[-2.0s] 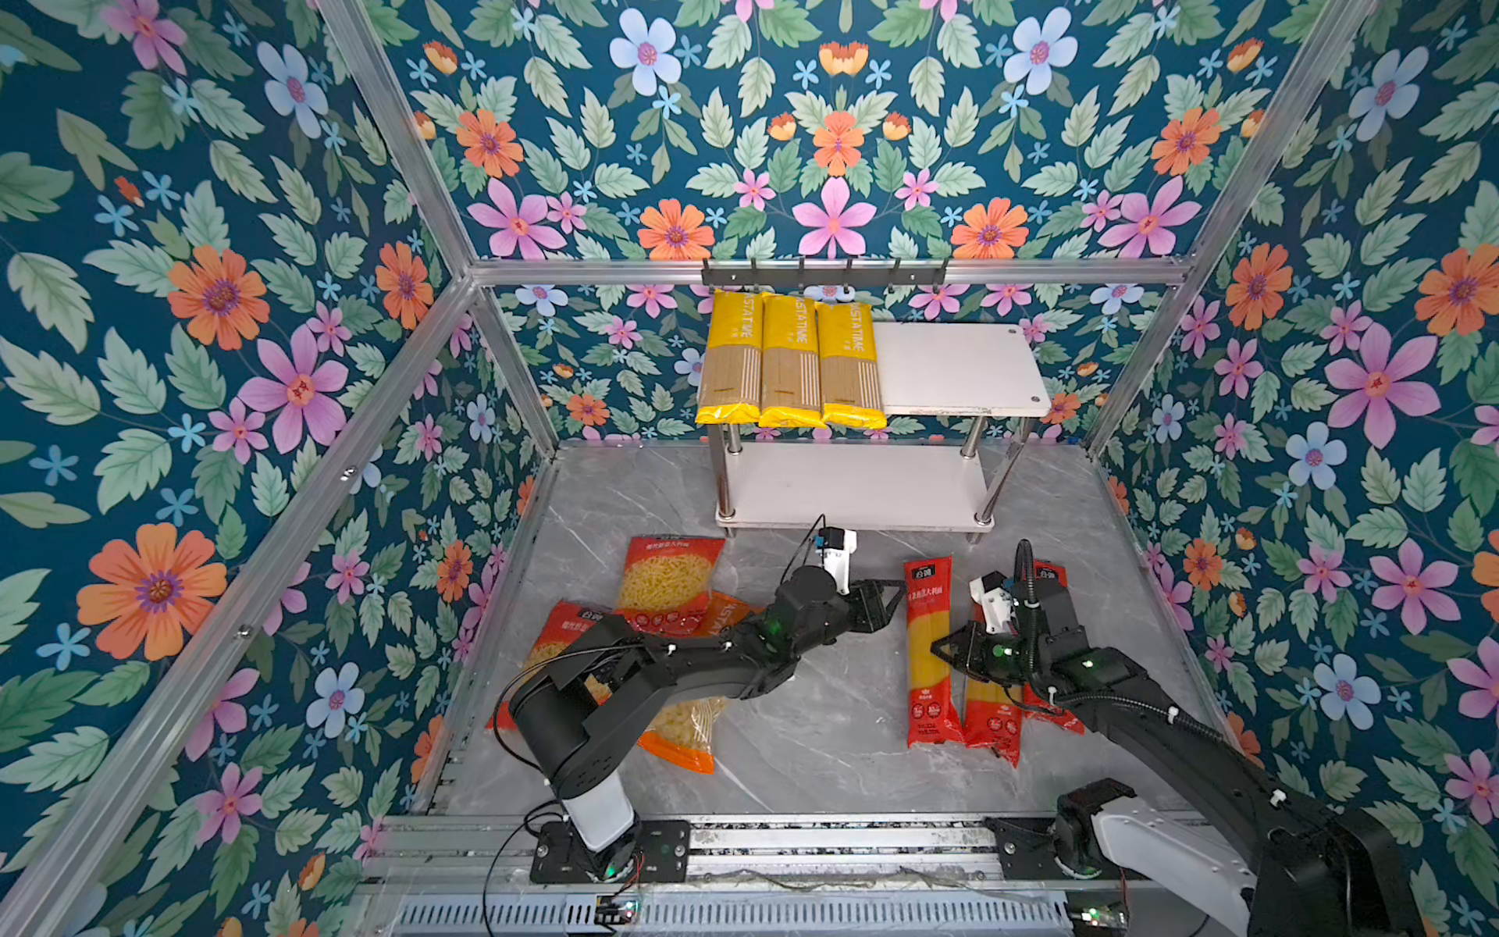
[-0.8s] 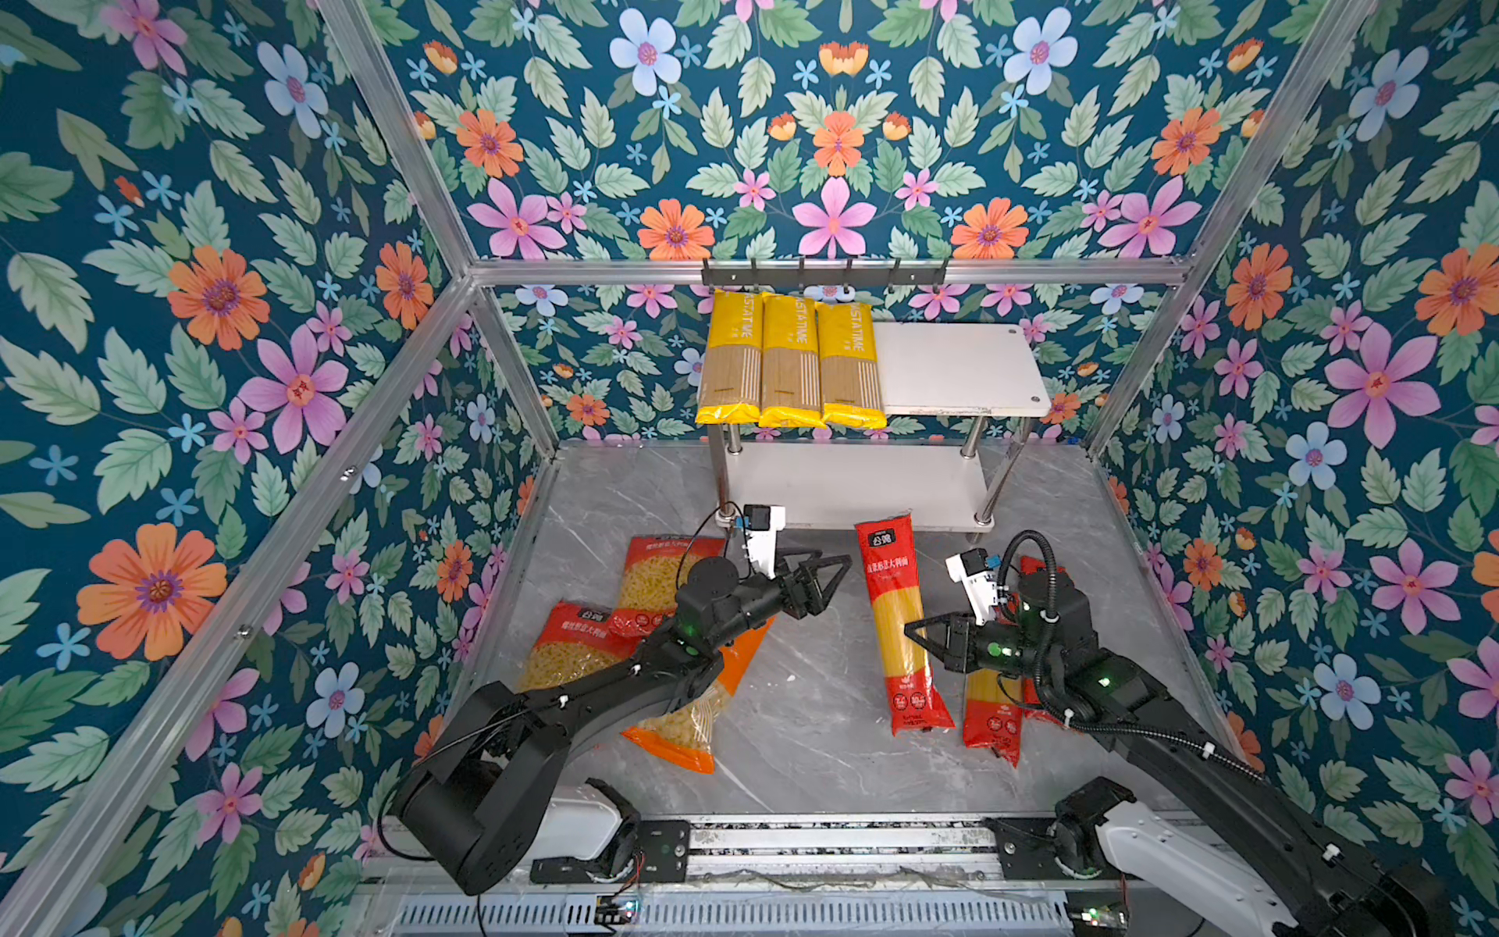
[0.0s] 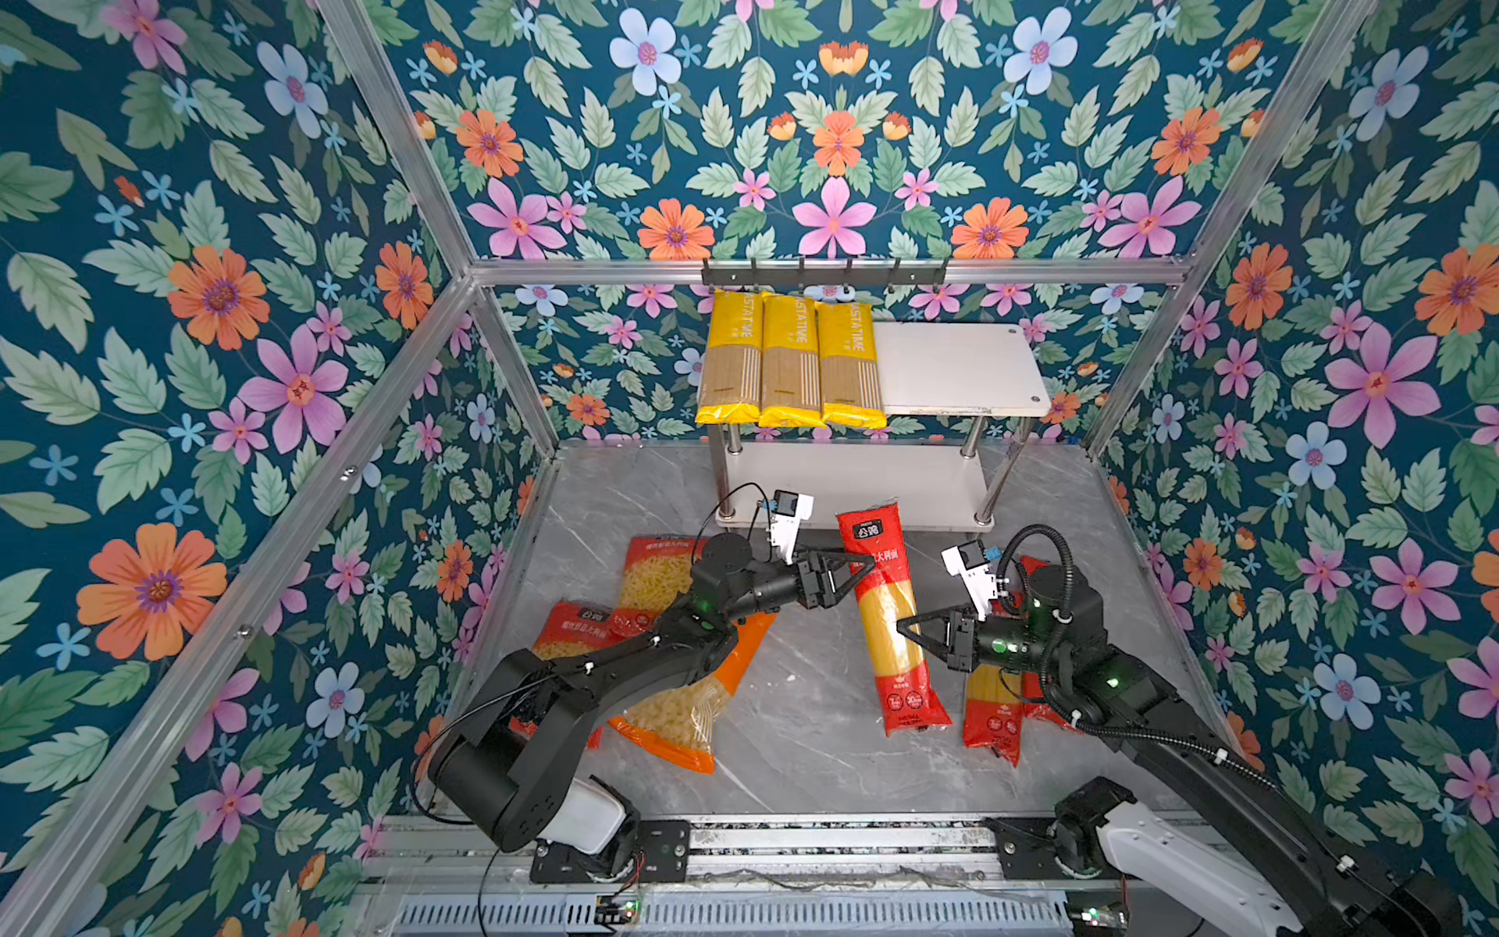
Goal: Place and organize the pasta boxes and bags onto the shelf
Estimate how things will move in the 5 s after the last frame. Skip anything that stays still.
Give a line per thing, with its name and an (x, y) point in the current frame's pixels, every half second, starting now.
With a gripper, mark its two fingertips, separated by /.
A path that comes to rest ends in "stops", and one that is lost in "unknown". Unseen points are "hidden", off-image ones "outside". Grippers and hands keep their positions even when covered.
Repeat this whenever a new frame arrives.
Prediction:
red spaghetti bag: (890, 618) (885, 618) (882, 602) (879, 585) (879, 587) (885, 598) (881, 575) (875, 512) (885, 495) (898, 471) (933, 421)
robot's left gripper: (852, 553)/(873, 561) (868, 556)/(884, 564) (878, 535)/(883, 538) (890, 524)/(894, 527) (884, 524)/(890, 526) (893, 543)/(899, 548) (891, 531)/(897, 537) (873, 449)/(880, 452) (877, 430)/(883, 430) (878, 414)/(886, 411) (861, 419)/(879, 414)
robot's right gripper: (897, 625)/(899, 624) (892, 622)/(893, 621) (884, 602)/(886, 601) (888, 596)/(891, 593) (888, 596)/(892, 592) (887, 595)/(895, 590) (889, 597)/(897, 590) (905, 594)/(907, 589) (906, 570)/(904, 566) (916, 547)/(915, 547) (933, 496)/(933, 497)

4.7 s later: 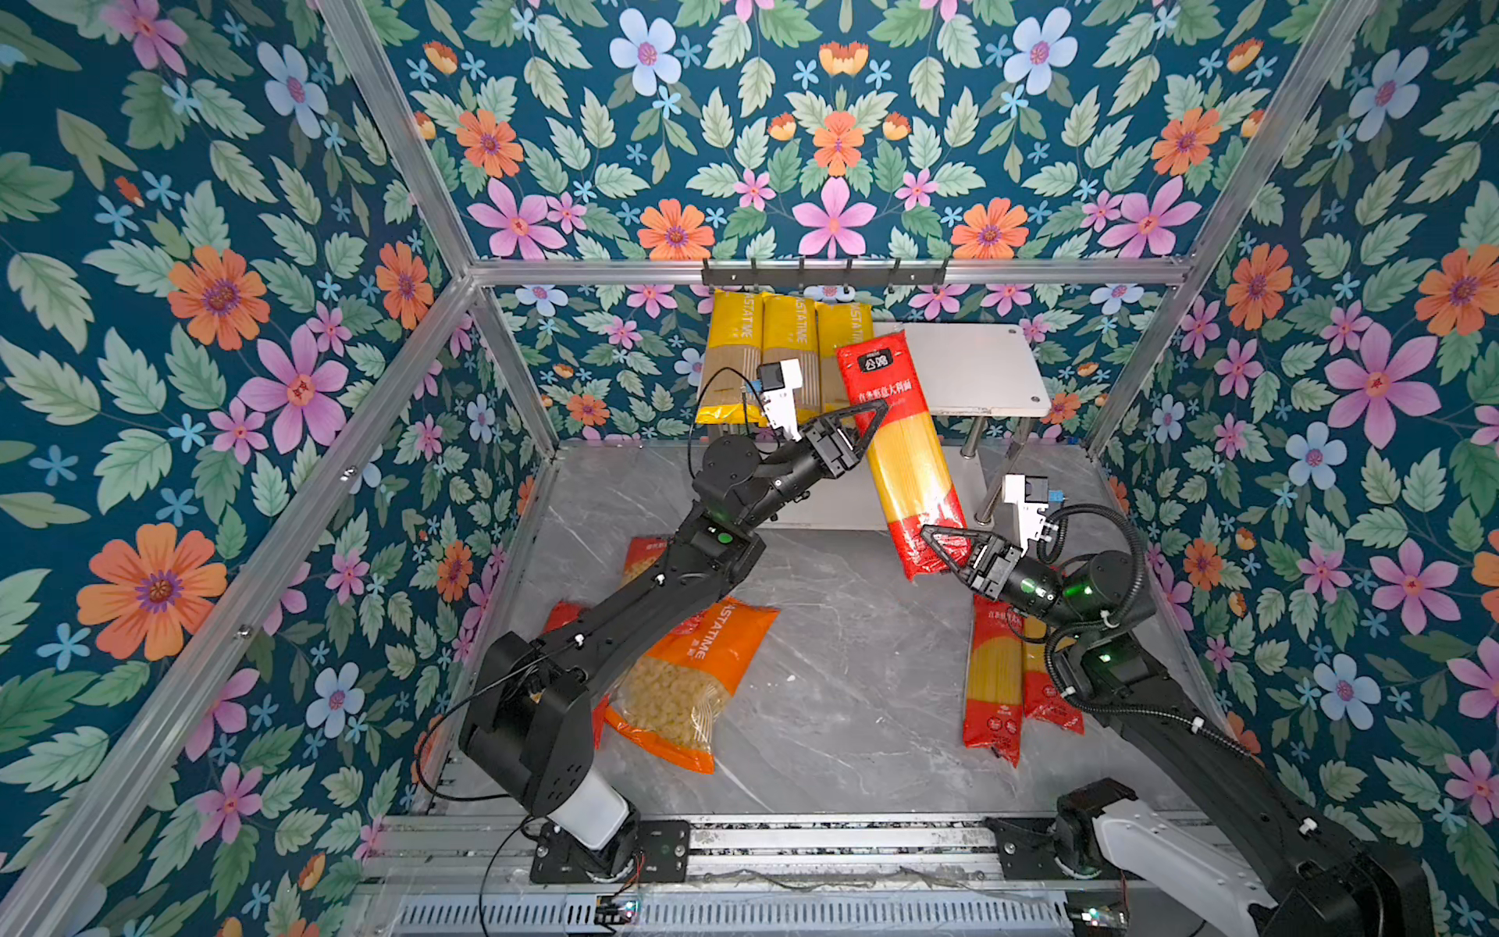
red spaghetti bag: (906, 457) (951, 398) (947, 368) (915, 362) stops
red spaghetti bag: (995, 670) (995, 670) (995, 670) (995, 670) (995, 670) (995, 670) (995, 670) (995, 670) (994, 670) (989, 669) (957, 660)
robot's left gripper: (872, 408)/(885, 404) (852, 432)/(873, 427) (804, 528)/(828, 523) (832, 567)/(858, 563) (838, 569)/(865, 565) (850, 571)/(878, 569) (890, 602)/(920, 605) (898, 622)/(930, 625) stops
robot's right gripper: (925, 526)/(925, 526) (956, 464)/(956, 467) (952, 405)/(953, 412) (920, 388)/(921, 397) (908, 381)/(909, 398) (942, 419)/(944, 450) (945, 577)/(961, 601) (971, 639)/(1000, 661) (989, 642)/(1019, 667) (977, 650)/(1008, 672) (938, 641)/(969, 660)

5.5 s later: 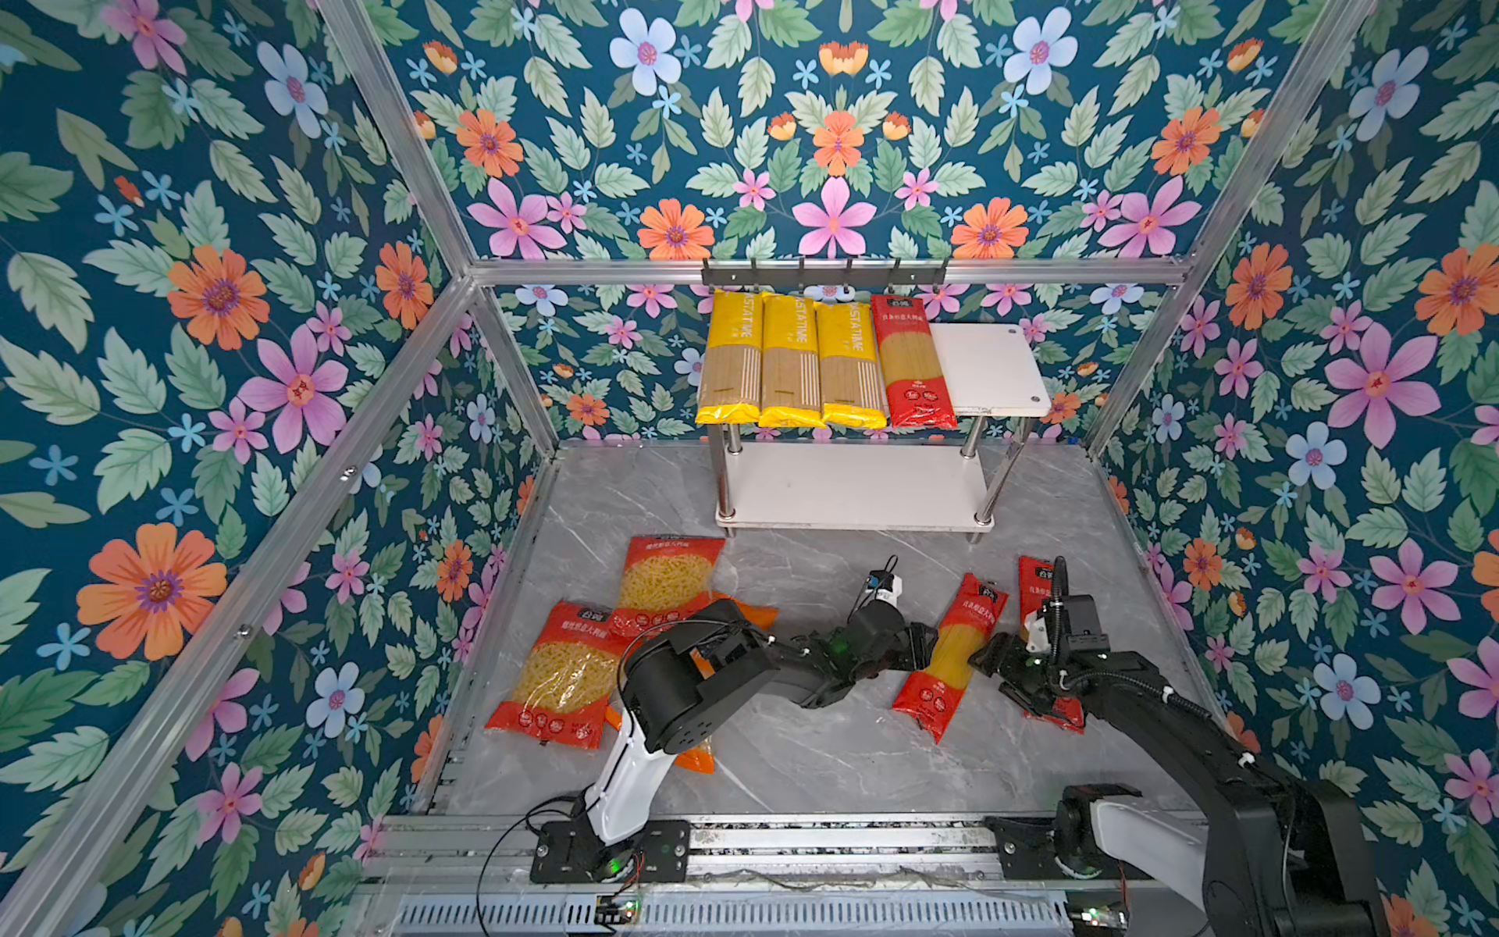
red spaghetti bag: (951, 658) (944, 655) (938, 652) (933, 650) (930, 649) (930, 649) (930, 649) (919, 644) (905, 637) stops
robot's left gripper: (905, 633)/(936, 634) (922, 654)/(952, 657) (906, 633)/(934, 634) (898, 645)/(922, 646) (892, 643)/(916, 643) (885, 641)/(910, 641) (891, 640)/(917, 641) (885, 646)/(894, 646) (884, 647)/(888, 647) (880, 647)/(882, 646) (862, 617)/(885, 619)
robot's right gripper: (969, 661)/(999, 687) (945, 629)/(967, 654) (965, 635)/(985, 660) (936, 636)/(950, 647) (947, 625)/(961, 635) (928, 628)/(940, 637) (963, 639)/(981, 661) (921, 642)/(928, 651) (922, 631)/(935, 648) (900, 631)/(905, 636) (908, 629)/(910, 630)

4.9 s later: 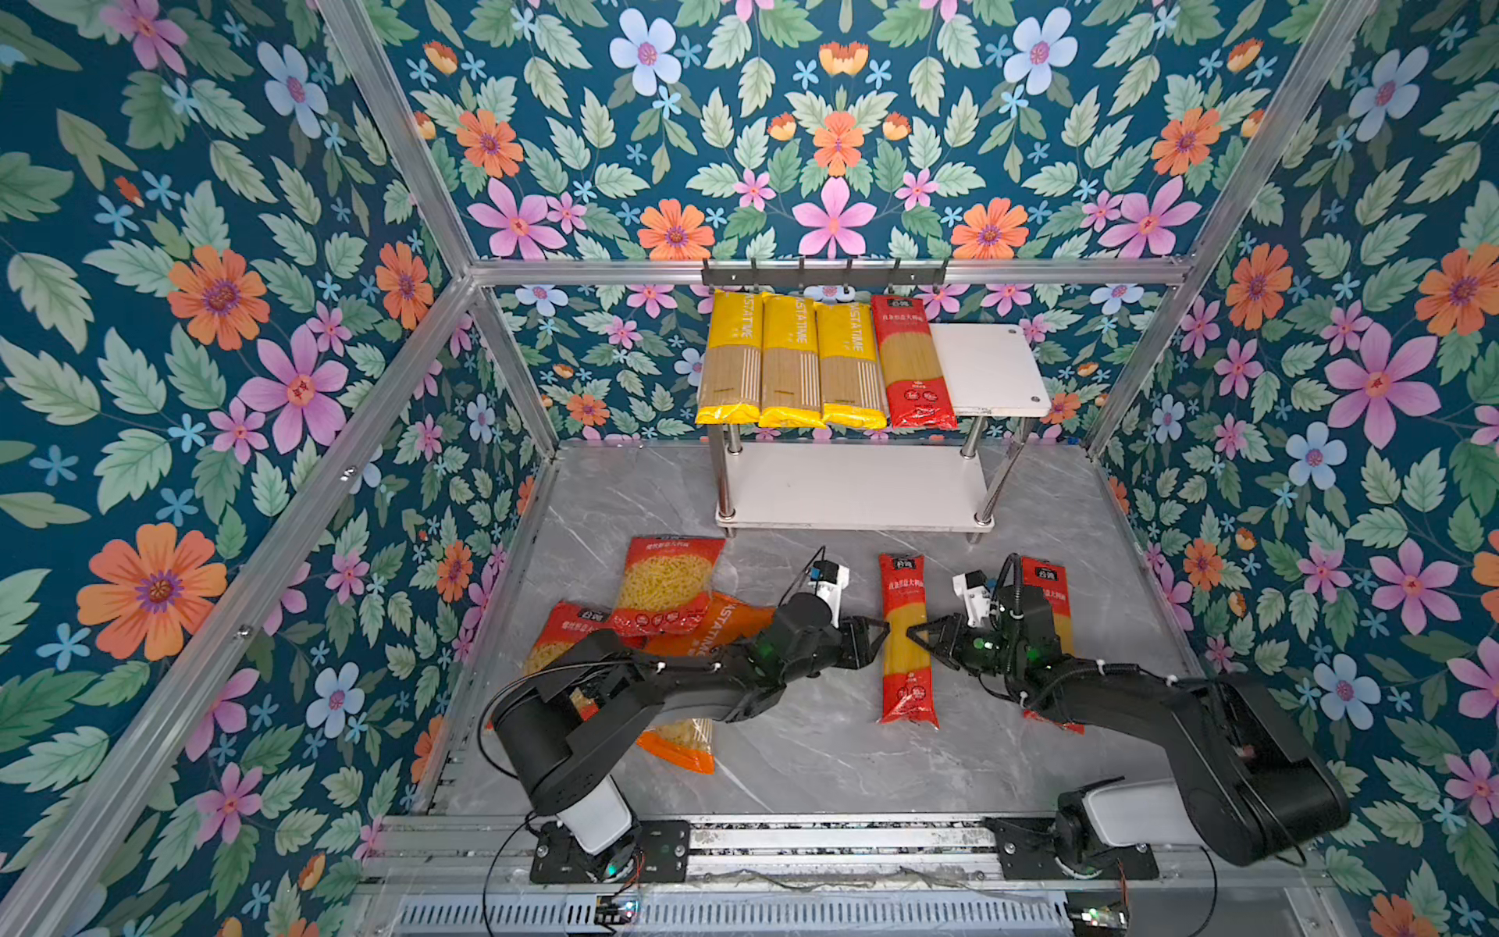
red spaghetti bag: (904, 640) (910, 620) (900, 614) (877, 605) (867, 592) (860, 587) (849, 584) (841, 572) (826, 545) (826, 525) (834, 516)
robot's left gripper: (866, 626)/(887, 627) (830, 572)/(861, 581) (854, 571)/(882, 585) (870, 569)/(881, 577) (868, 559)/(878, 565) (857, 552)/(866, 557) (848, 551)/(854, 555) (843, 544)/(850, 547) (820, 510)/(827, 512) (823, 488)/(827, 489) (828, 479)/(831, 479)
robot's right gripper: (908, 631)/(910, 633) (919, 617)/(922, 617) (901, 615)/(903, 614) (878, 609)/(880, 607) (872, 599)/(874, 597) (863, 591)/(867, 589) (854, 588)/(858, 586) (854, 586)/(859, 583) (860, 591)/(871, 589) (864, 603)/(873, 603) (864, 584)/(864, 582)

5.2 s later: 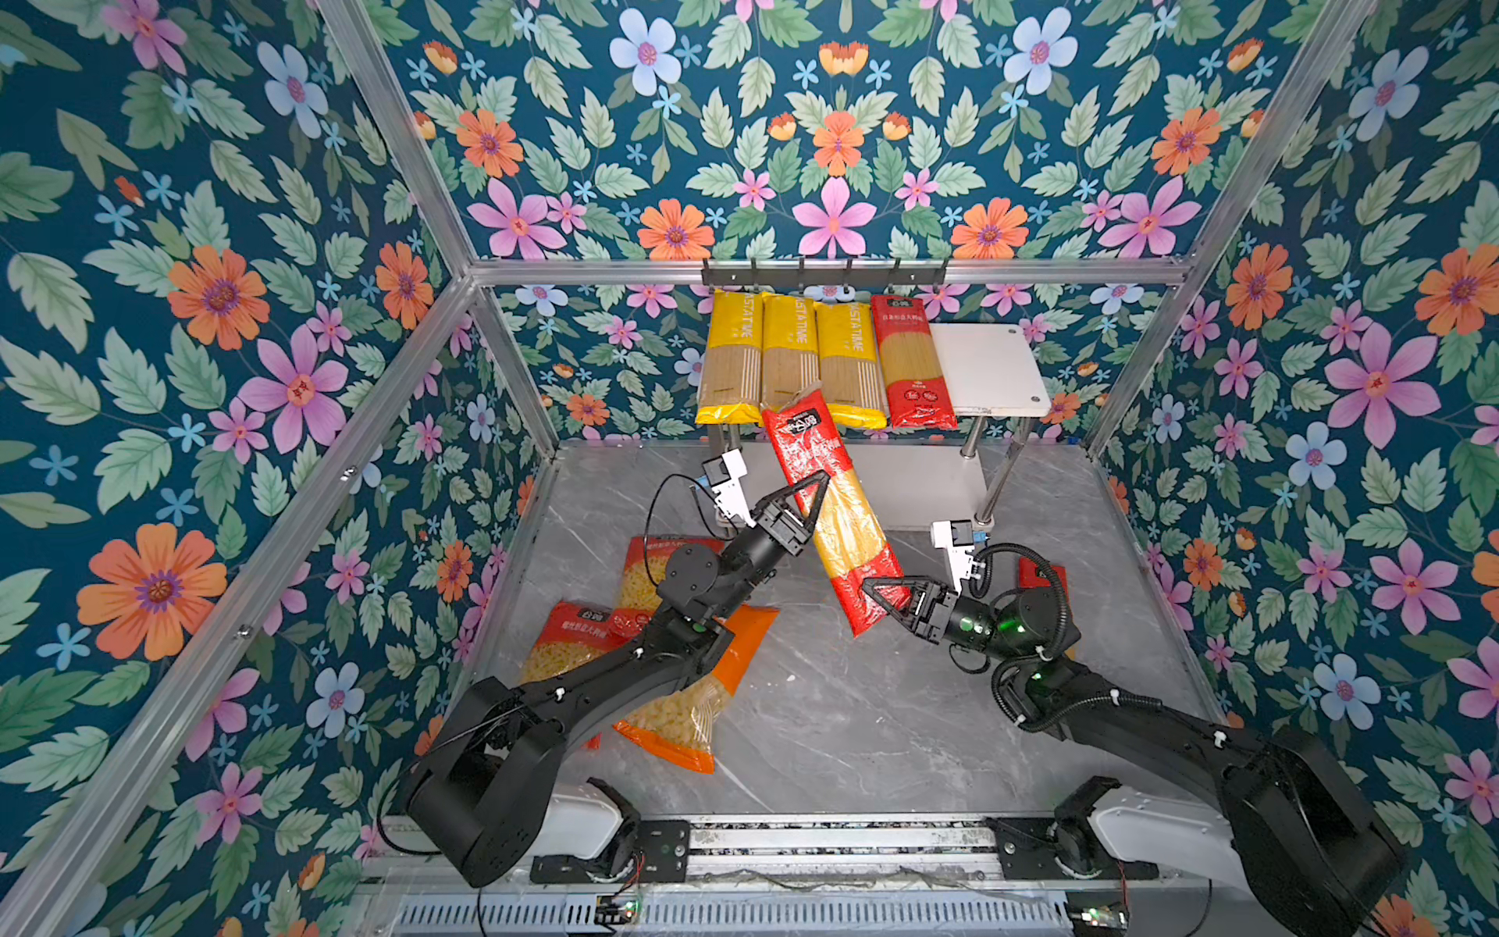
red spaghetti bag: (836, 513) (841, 471) (940, 390) (1006, 384) (983, 378) (963, 365) stops
robot's left gripper: (825, 476)/(829, 475) (817, 470)/(827, 470) (811, 494)/(827, 494) (836, 565)/(860, 566) (846, 570)/(871, 572) (853, 575)/(878, 576) (855, 579)/(881, 580) (856, 582)/(881, 584) (868, 585)/(894, 588) (869, 586)/(894, 589) (889, 605)/(916, 611)
robot's right gripper: (865, 580)/(865, 579) (866, 540)/(866, 539) (972, 425)/(973, 429) (1009, 416)/(1009, 426) (1005, 407)/(1006, 417) (967, 398)/(969, 408) (969, 393)/(971, 403) (992, 413)/(995, 442) (988, 464)/(990, 481) (987, 422)/(987, 428) (1011, 550)/(1021, 581)

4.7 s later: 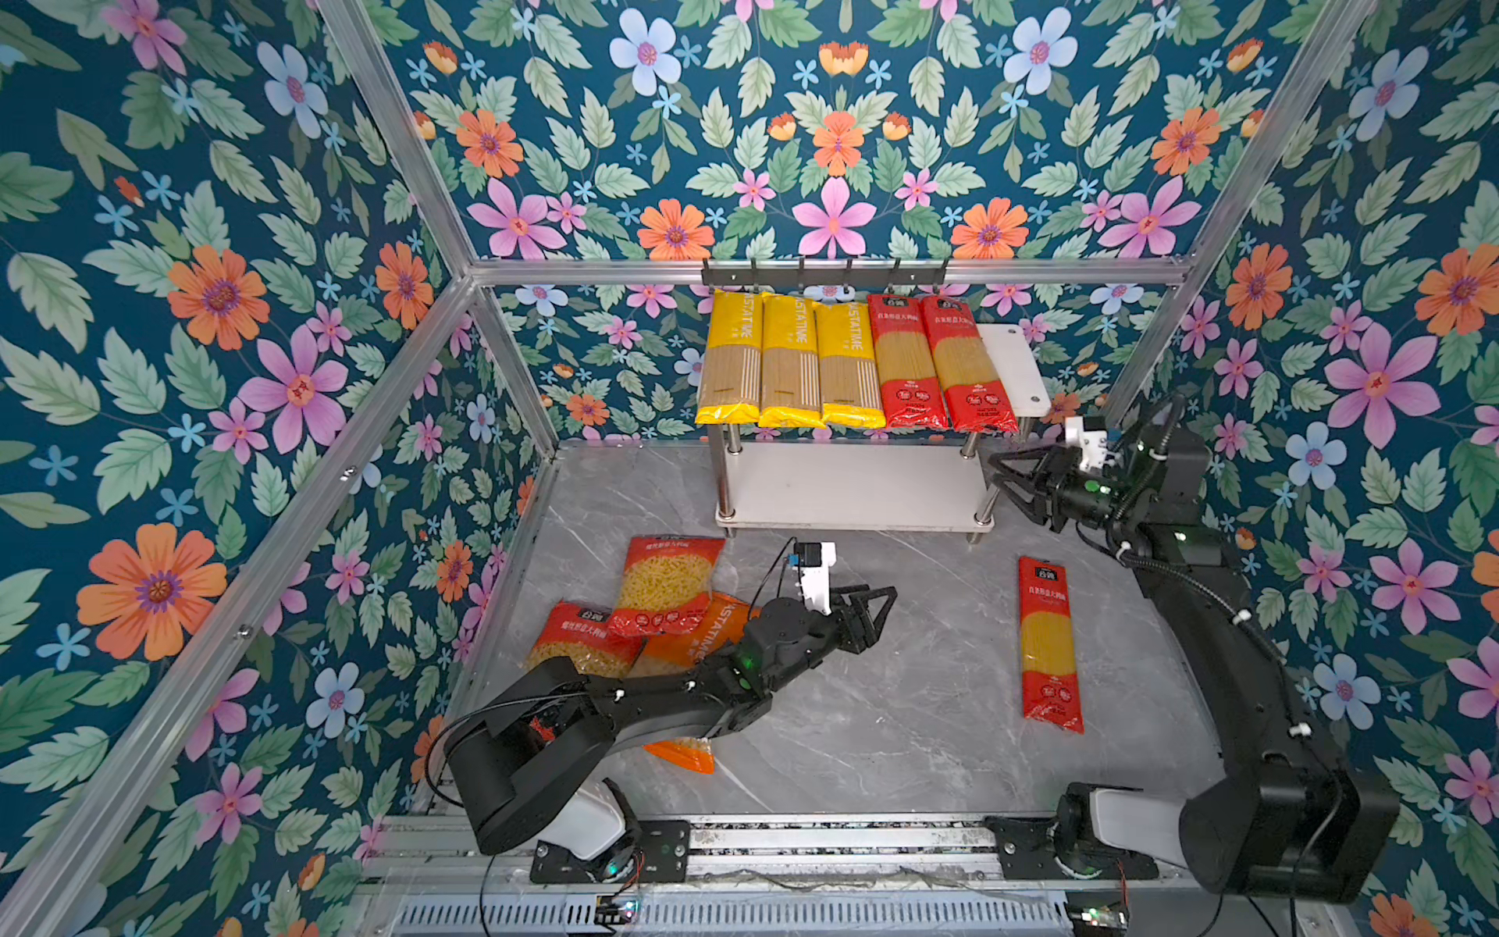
red spaghetti bag: (1047, 644) (1047, 644) (1042, 641) (1027, 640) (1003, 621) (1000, 616) (997, 610) (991, 614) (981, 627) (951, 647) (946, 662)
robot's left gripper: (869, 589)/(894, 592) (911, 622)/(939, 631) (911, 623)/(939, 633) (931, 620)/(960, 628) (922, 631)/(950, 638) (916, 632)/(943, 638) (934, 617)/(963, 624) (915, 598)/(945, 606) (903, 594)/(931, 601) (873, 599)/(900, 603) (874, 630)/(899, 632)
robot's right gripper: (994, 458)/(996, 476) (1041, 581)/(1060, 619) (1037, 607)/(1064, 642) (1029, 621)/(1052, 662) (1003, 608)/(1017, 639) (1023, 615)/(1038, 655) (992, 604)/(999, 623) (1003, 621)/(1004, 623) (1001, 623)/(1002, 625) (928, 628)/(930, 629) (959, 644)/(984, 668)

